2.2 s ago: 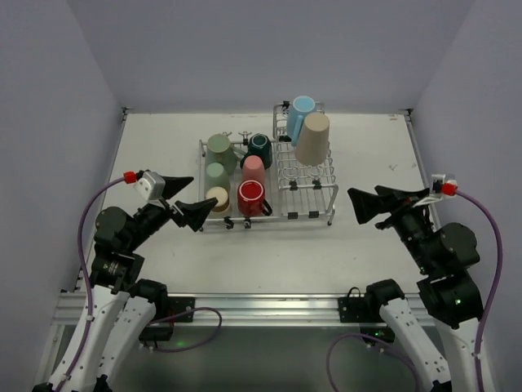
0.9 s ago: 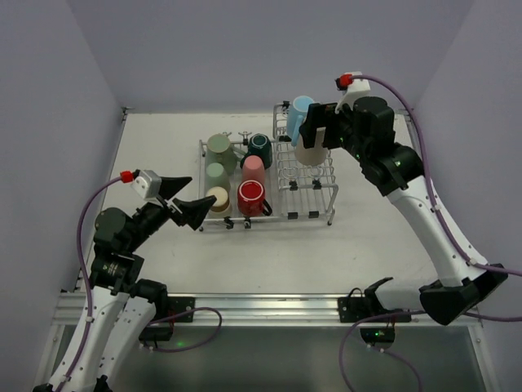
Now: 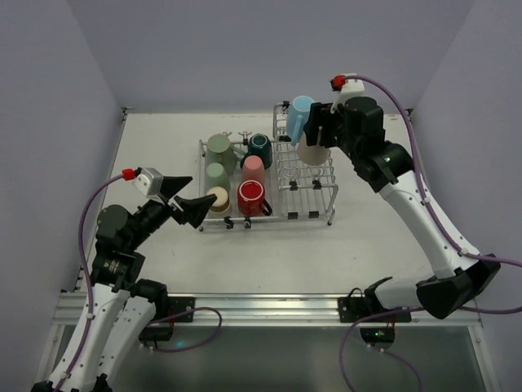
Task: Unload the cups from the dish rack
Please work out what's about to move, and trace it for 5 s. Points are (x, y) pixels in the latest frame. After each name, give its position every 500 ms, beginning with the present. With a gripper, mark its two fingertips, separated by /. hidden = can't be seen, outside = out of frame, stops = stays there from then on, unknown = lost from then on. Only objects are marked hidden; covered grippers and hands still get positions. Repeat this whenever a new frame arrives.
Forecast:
tall beige cup: (314, 139) (300, 161) (267, 185) (236, 186) (202, 153) (162, 139) (147, 157) (143, 162) stops
robot's left gripper: (193, 178)/(215, 195) (215, 178)/(227, 191) (227, 190)/(229, 197) (228, 191)/(228, 193) (202, 143)/(203, 143) (163, 144)/(165, 144) (160, 160)/(162, 160) (149, 163)/(159, 161) (138, 153)/(162, 146) (161, 119)/(189, 113) (273, 122)/(301, 135)
robot's right gripper: (307, 126)/(330, 123) (319, 155)/(337, 154) (273, 175)/(279, 174) (247, 179)/(253, 179) (234, 189)/(246, 189) (249, 212)/(267, 204) (258, 232)/(276, 215) (260, 232)/(280, 215) (267, 217)/(290, 200) (289, 179)/(318, 170) (331, 161)/(360, 160)

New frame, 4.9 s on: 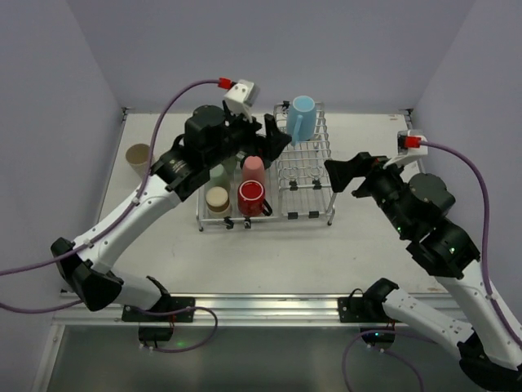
light blue mug: (301, 119) (301, 119) (301, 119) (301, 119) (305, 115) (311, 117) (311, 140) (310, 152) (314, 152) (342, 144) (375, 136)
robot's left gripper: (262, 125)/(289, 137) (293, 96)/(323, 109) (293, 99)/(322, 112) (297, 107)/(320, 118) (296, 108)/(320, 119) (301, 94)/(325, 103) (306, 126)/(322, 132) (306, 140)/(313, 145) (300, 141)/(310, 148) (219, 127)/(244, 139) (184, 194)/(214, 201)
robot's right gripper: (327, 160)/(356, 159) (330, 167)/(358, 165) (329, 172)/(357, 169) (327, 174)/(354, 171) (322, 173)/(348, 171) (308, 174)/(324, 169) (307, 169)/(318, 161) (306, 162)/(309, 158) (311, 166)/(311, 166) (337, 137)/(338, 137) (366, 131)/(366, 131)

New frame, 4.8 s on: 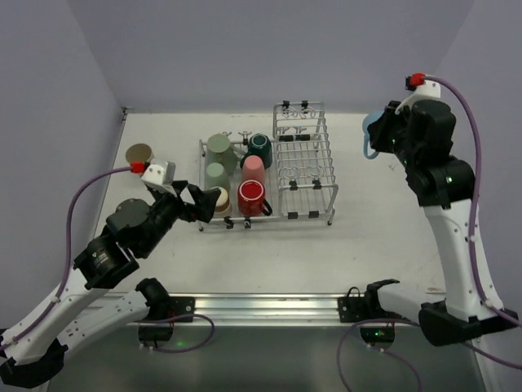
light blue mug: (383, 131) (358, 145) (350, 155) stops
cream cup with brown band: (218, 201) (218, 201) (218, 201) (218, 201) (218, 201) (218, 201) hidden hidden (219, 178) (236, 179) (248, 180)
robot's left gripper: (190, 182)/(220, 190) (184, 196)/(214, 205) (183, 195)/(213, 203) (186, 196)/(216, 203) (193, 201)/(223, 207) (202, 198)/(231, 203) (205, 197)/(233, 201) (205, 196)/(226, 198) (196, 178)/(218, 179) (219, 169)/(233, 175) (229, 174)/(239, 182)
robot's right gripper: (372, 126)/(373, 127) (348, 140)/(348, 140) (341, 152)/(341, 152) (336, 149)/(347, 151) (337, 124)/(363, 131) (329, 176)/(348, 178) (328, 187)/(345, 181) (332, 189)/(348, 180) (313, 203)/(317, 188) (266, 207)/(270, 197) (257, 202)/(260, 191)

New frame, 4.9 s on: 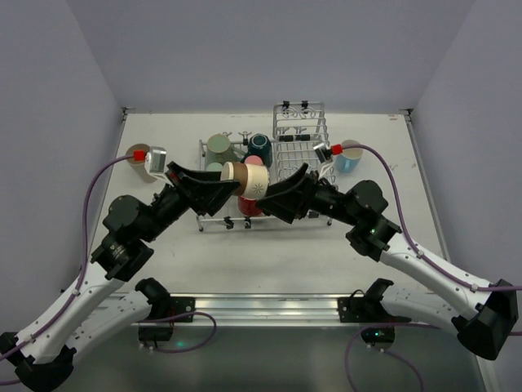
cream cup with brown band: (245, 180) (256, 177) (347, 135) (370, 145) (380, 156) (379, 163) stops
robot's left gripper: (227, 173)/(238, 181) (234, 176)/(245, 184) (190, 179)/(217, 187) (188, 200)/(216, 209) (190, 200)/(218, 211) (190, 200)/(218, 210) (200, 200)/(227, 210) (233, 197)/(257, 210) (239, 191)/(261, 209) (244, 184)/(263, 203) (248, 181)/(266, 201)
robot's right gripper: (257, 202)/(260, 192) (255, 187)/(255, 187) (338, 137)/(339, 137) (375, 142)/(377, 143) (375, 156)/(376, 156) (369, 153)/(377, 157) (376, 128)/(389, 136) (352, 163)/(371, 170) (348, 165)/(366, 168) (346, 167)/(364, 169) (344, 169)/(362, 170)

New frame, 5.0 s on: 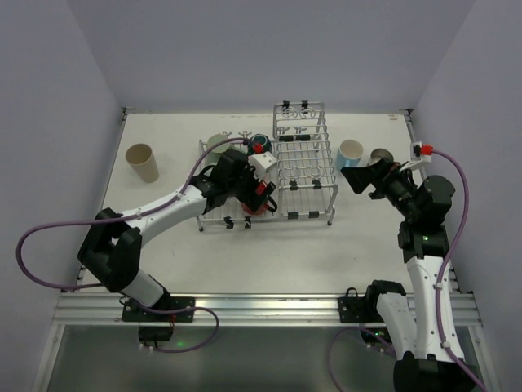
red mug with black handle: (256, 197) (254, 197) (245, 186) (231, 173) (232, 172) (240, 172) (240, 173) (243, 173) (254, 178) (284, 180) (349, 168)
robot's left gripper: (248, 181)/(266, 201) (250, 186)/(265, 202) (235, 176)/(255, 192) (217, 165)/(240, 181) (226, 163)/(241, 174) (237, 166)/(242, 171) (235, 167)/(239, 172) (241, 171)/(247, 174) (245, 174)/(249, 177) (216, 171)/(232, 186) (197, 188)/(224, 199)
robot's right gripper: (344, 168)/(362, 170) (343, 170)/(361, 172) (340, 176)/(354, 172) (313, 203)/(316, 188) (266, 209)/(271, 188) (247, 205)/(253, 180) (253, 201)/(262, 176) (247, 202)/(254, 176) (240, 197)/(241, 194) (264, 192)/(266, 189) (364, 161)/(367, 161)

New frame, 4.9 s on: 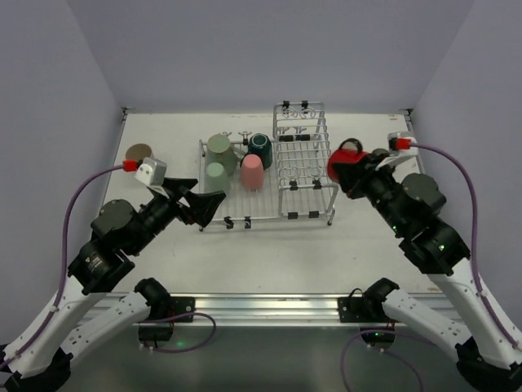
red mug with black handle: (348, 165) (350, 180) (353, 196) (352, 200) stops
pale green cup: (217, 180) (217, 180) (217, 180) (217, 180) (217, 180) (217, 180) (217, 178) (218, 173) (227, 168) (238, 173) (251, 173)
robot's left gripper: (199, 180)/(224, 193) (195, 198)/(222, 209) (195, 198)/(222, 211) (195, 197)/(222, 210) (195, 196)/(224, 205) (202, 183)/(232, 186) (204, 170)/(231, 170) (209, 170)/(226, 170) (204, 151)/(219, 154) (218, 168)/(226, 175) (223, 172)/(233, 184)
robot's right gripper: (332, 164)/(335, 163) (377, 174)/(380, 175) (350, 186)/(352, 187) (339, 192)/(345, 194) (338, 170)/(358, 179) (340, 178)/(359, 178) (333, 192)/(349, 186) (327, 196)/(341, 189) (291, 205)/(299, 193) (254, 189)/(263, 177) (253, 173)/(253, 173)

